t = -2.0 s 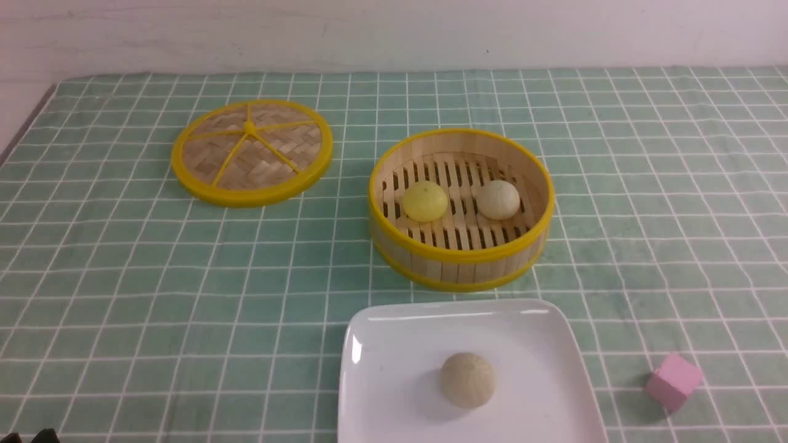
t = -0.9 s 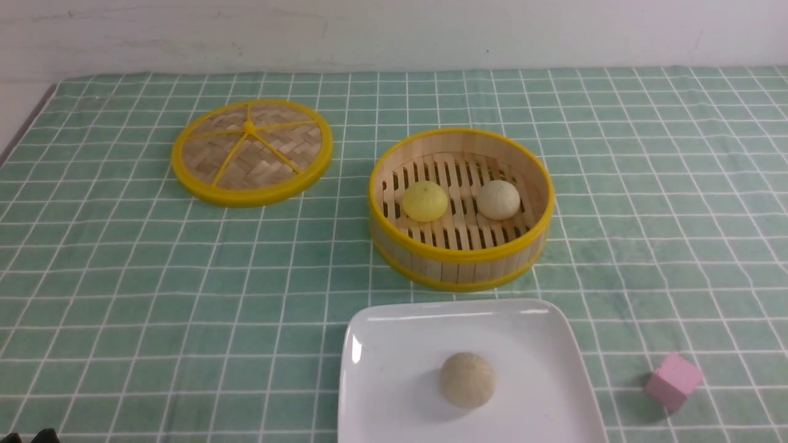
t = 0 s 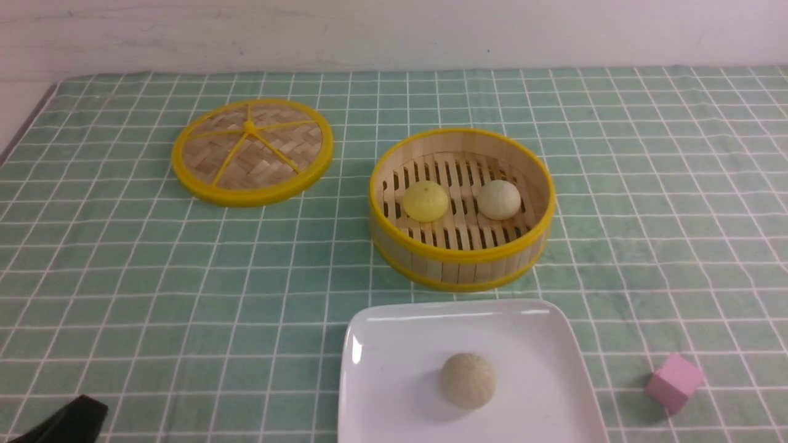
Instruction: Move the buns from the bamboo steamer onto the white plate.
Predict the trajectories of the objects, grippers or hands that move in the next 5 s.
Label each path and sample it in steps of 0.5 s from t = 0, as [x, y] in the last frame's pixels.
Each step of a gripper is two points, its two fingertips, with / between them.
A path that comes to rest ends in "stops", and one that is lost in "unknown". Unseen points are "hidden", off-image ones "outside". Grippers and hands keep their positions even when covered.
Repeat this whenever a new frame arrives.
white bun: [497, 199] [497, 199] [497, 199] [497, 199] [497, 204] [553, 172] [532, 364] [515, 383] stops
robot's left gripper: [88, 425]/[94, 408] outside [190, 439]/[192, 438] [195, 437]/[200, 435] [194, 435]/[200, 432] [192, 428]/[201, 425] [189, 412]/[200, 408] [187, 409]/[200, 403] [186, 389]/[199, 383] [266, 249]/[266, 249] [404, 176]/[427, 172]
robot's right gripper: outside outside [612, 320]/[614, 320] [518, 203]/[534, 197] [495, 208]/[512, 202] [557, 166]/[560, 165] [537, 363]/[540, 361] [511, 388]/[541, 372] [681, 326]/[705, 304] outside outside

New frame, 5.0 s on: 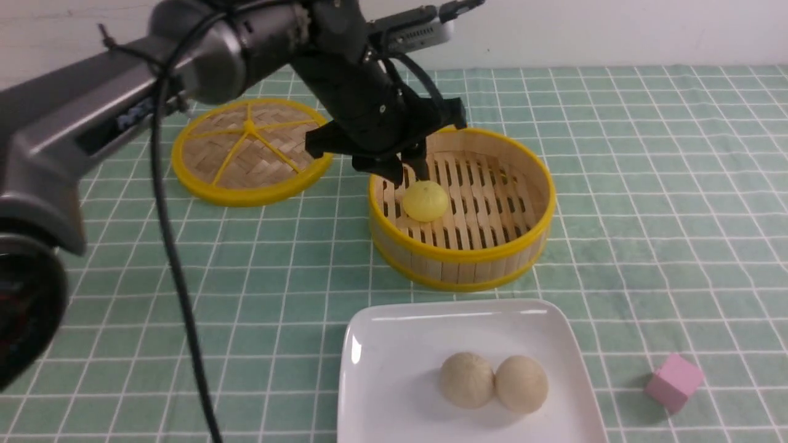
yellow bun: [425, 201] [426, 206] [394, 137] [348, 262] [386, 367] stops
robot's left gripper: [404, 176]/[427, 172] [411, 207]/[432, 205] [390, 125]/[392, 125] [342, 292]/[344, 293] [383, 360]/[401, 364] [390, 307]/[432, 316] [399, 312]/[419, 316] [410, 312]/[410, 312] [410, 300]/[412, 301] [407, 299]/[409, 300] [405, 268]/[408, 268]

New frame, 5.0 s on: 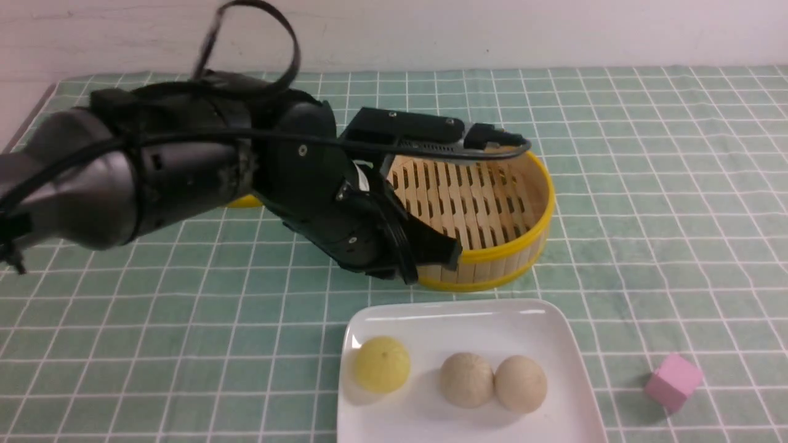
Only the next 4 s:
robot's left gripper: [405, 268]/[408, 268] [337, 171]/[340, 172] [159, 198]/[162, 199] [181, 327]/[184, 328] [205, 359]/[208, 360] [101, 382]/[108, 382] [22, 437]/[31, 436] outside outside

